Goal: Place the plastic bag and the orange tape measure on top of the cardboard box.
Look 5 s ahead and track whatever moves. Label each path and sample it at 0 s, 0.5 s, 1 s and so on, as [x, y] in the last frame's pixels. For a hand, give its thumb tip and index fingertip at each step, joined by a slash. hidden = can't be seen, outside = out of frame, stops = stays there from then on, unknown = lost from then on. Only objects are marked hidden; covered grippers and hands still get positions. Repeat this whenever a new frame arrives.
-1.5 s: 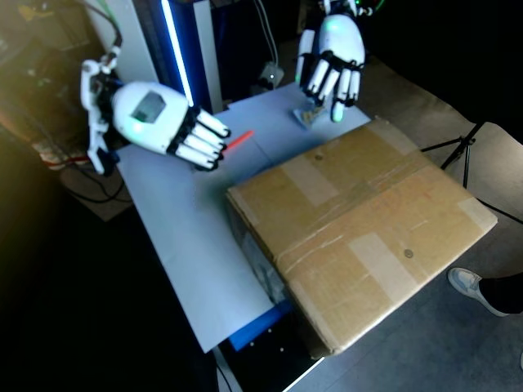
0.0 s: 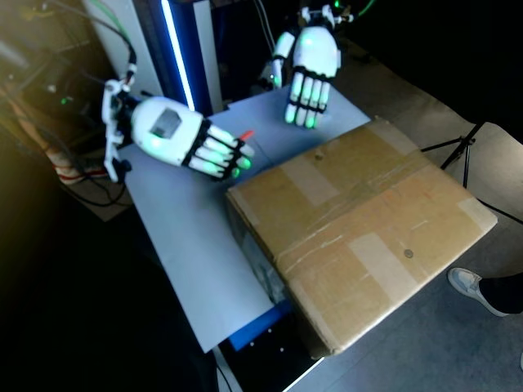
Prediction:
orange tape measure: [204, 158] [204, 158] [204, 159] [204, 161] [204, 156] [204, 146] [201, 145] [196, 164] [232, 193] [294, 196] [302, 206]
small plastic bag: [310, 113] [310, 113] [312, 112] [318, 111] [333, 97] [345, 71] hidden hidden hidden hidden [388, 145]
left robot hand: [224, 140]/[253, 154] [220, 145]/[250, 159] [220, 148]/[246, 161] [220, 153]/[237, 163] [219, 147]/[234, 157] [222, 136]/[234, 147] [224, 133]/[234, 147] [221, 149]/[234, 165] [264, 173]/[280, 185] [331, 173]/[349, 185] [338, 181]/[357, 196]
right robot hand: [276, 87]/[289, 122] [287, 100]/[297, 131] [295, 107]/[303, 132] [304, 111]/[310, 123] [319, 102]/[328, 108] [330, 78]/[340, 88] [349, 62]/[361, 73] [358, 72]/[364, 78] [378, 82]/[386, 90] [375, 136]/[385, 145] [370, 158]/[382, 176]

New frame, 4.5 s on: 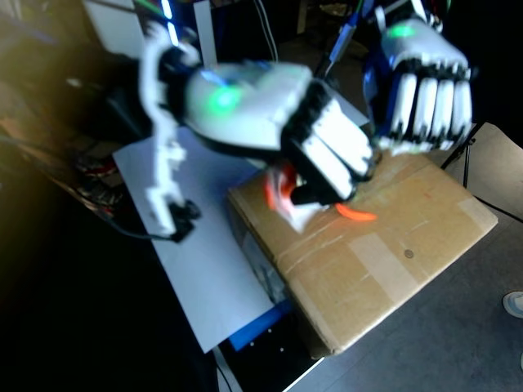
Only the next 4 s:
orange tape measure: [294, 196] [302, 206] [298, 197] [282, 186] stops
small plastic bag: hidden [388, 145] [387, 153] [384, 160] stops
left robot hand: [331, 173]/[349, 185] [338, 181]/[357, 196] [344, 173]/[372, 192] [355, 147]/[419, 188] [350, 122]/[421, 160] [289, 71]/[359, 80] [229, 20]/[296, 0] [175, 27]/[217, 0] [151, 16]/[188, 0]
right robot hand: [375, 136]/[385, 145] [370, 158]/[382, 176] [375, 170]/[388, 191] [371, 170]/[408, 203] [377, 154]/[420, 189] outside outside outside outside

